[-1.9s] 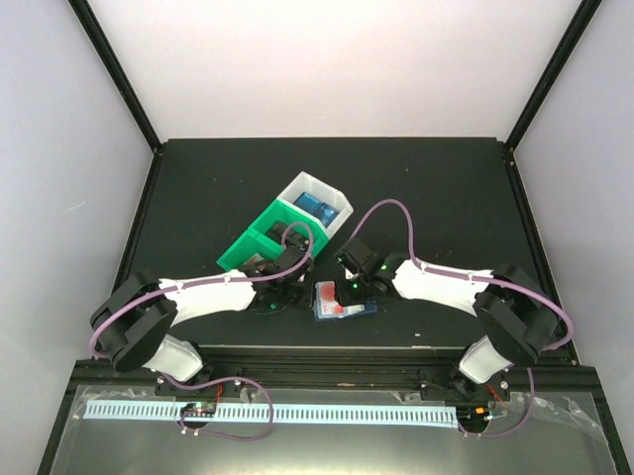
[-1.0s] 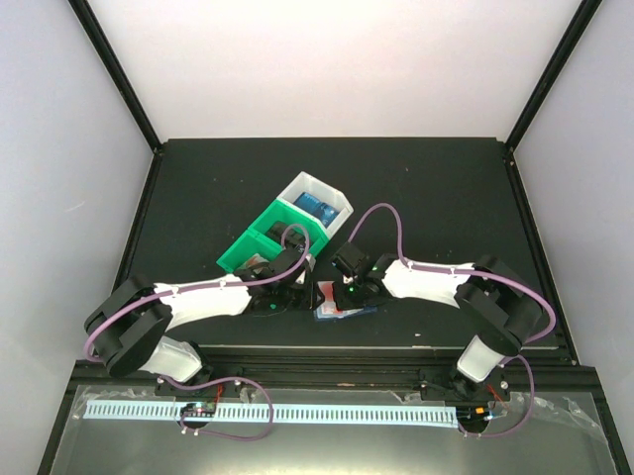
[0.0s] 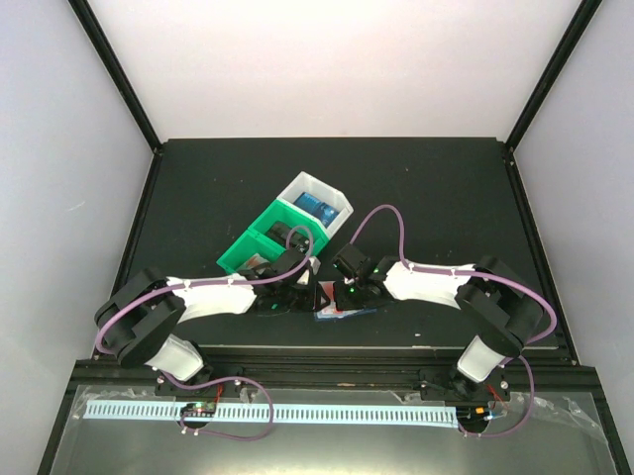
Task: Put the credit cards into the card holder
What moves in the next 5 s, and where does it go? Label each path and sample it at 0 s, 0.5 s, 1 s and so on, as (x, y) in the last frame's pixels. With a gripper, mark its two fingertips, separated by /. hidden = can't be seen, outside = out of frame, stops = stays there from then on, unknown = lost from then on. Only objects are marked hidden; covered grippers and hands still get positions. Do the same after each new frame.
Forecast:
blue card holder: (345, 300) (345, 300) (340, 301) (336, 302) (336, 301) (336, 301) (336, 300) (338, 299) (341, 298) (342, 298) (332, 293)
left gripper: (327, 305)/(329, 299) (325, 306)/(328, 301) (329, 312)/(332, 306) (333, 316)/(337, 310) (334, 312)/(338, 307) (333, 306)/(337, 300) (333, 304)/(337, 298) (333, 299)/(337, 293) (334, 299)/(337, 293) (333, 302)/(336, 296) (327, 297)/(329, 288)
right gripper: (337, 308)/(334, 288) (338, 308)/(336, 288) (339, 306)/(337, 286) (339, 304)/(337, 285) (340, 303)/(337, 284) (342, 304)/(339, 284) (345, 304)/(342, 285) (346, 304)/(344, 284) (346, 304)/(345, 285) (345, 305)/(348, 287) (362, 299)/(362, 277)

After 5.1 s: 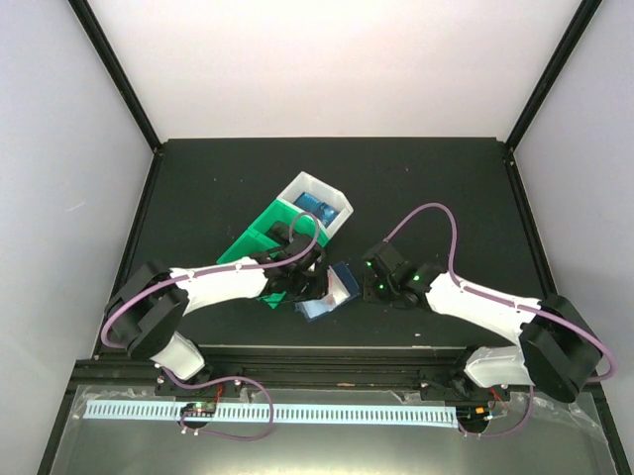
left gripper: (324, 296)/(326, 287) (329, 299)/(331, 291) (333, 302)/(336, 294) (341, 298)/(344, 287) (324, 285)/(325, 268) (289, 277)/(290, 258) (289, 267)/(292, 250) (302, 252)/(310, 237) (296, 248)/(309, 239) stops
right gripper: (365, 298)/(364, 276) (361, 299)/(360, 279) (358, 301)/(357, 282) (361, 298)/(360, 277) (345, 299)/(342, 278) (320, 314)/(314, 298) (327, 306)/(322, 287) (343, 287)/(341, 262) (353, 291)/(351, 266) stops

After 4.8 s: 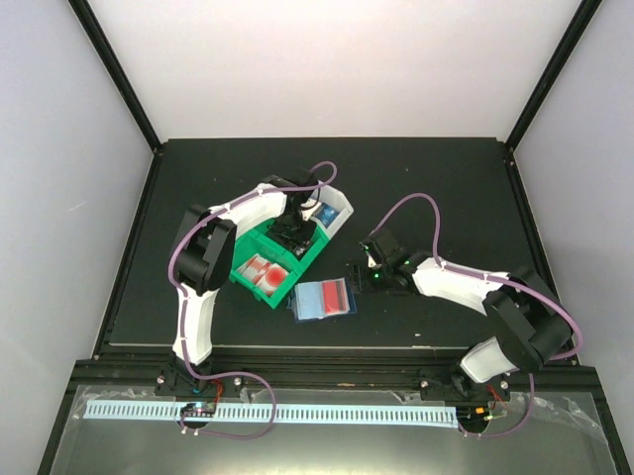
right gripper: (353, 291)/(350, 266) (353, 291)/(350, 266) (348, 286)/(345, 262) (338, 273)/(335, 252) (329, 268)/(326, 248) (326, 265)/(323, 244) stops

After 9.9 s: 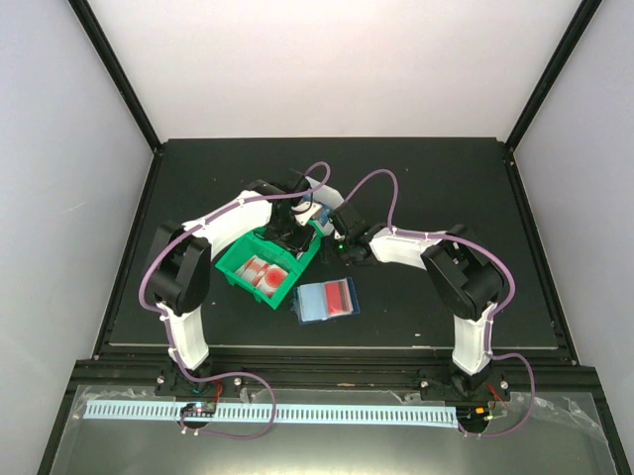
left gripper: (297, 251)/(307, 246) (297, 251)/(307, 246) (298, 252)/(308, 247) (298, 252)/(309, 246) (294, 248)/(304, 242) (290, 244)/(300, 238) (287, 242)/(297, 236) (288, 248)/(298, 240) (287, 248)/(297, 240) stops
right gripper: (324, 263)/(322, 242) (324, 263)/(322, 242) (324, 263)/(322, 242) (324, 263)/(322, 242) (324, 263)/(322, 242) (324, 263)/(322, 242) (324, 263)/(323, 243) (327, 264)/(325, 243) (316, 250)/(316, 231) (305, 241)/(307, 224) (301, 241)/(304, 225)

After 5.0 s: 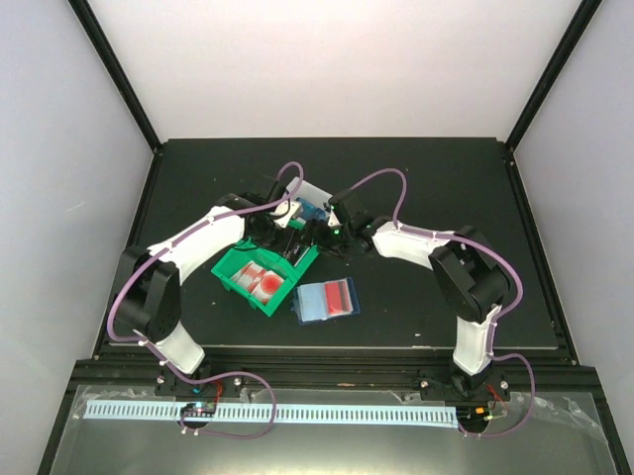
black credit card: (291, 245) (292, 245) (294, 243) (307, 246) (318, 254) (322, 263) (334, 291) (331, 297) (326, 296) stops
left gripper: (284, 247)/(293, 239) (284, 247)/(293, 239) (286, 245)/(291, 238) (301, 250)/(301, 245) (312, 259)/(312, 255) (313, 268)/(314, 264) (303, 299)/(306, 291) (302, 311)/(304, 297) (303, 314)/(305, 298) (296, 310)/(298, 294) (294, 308)/(297, 294)
right gripper: (301, 241)/(304, 225) (300, 241)/(303, 225) (303, 243)/(305, 229) (315, 251)/(315, 244) (320, 256)/(320, 251) (325, 264)/(325, 259) (338, 290)/(337, 285) (332, 296)/(331, 291) (328, 293)/(327, 288) stops

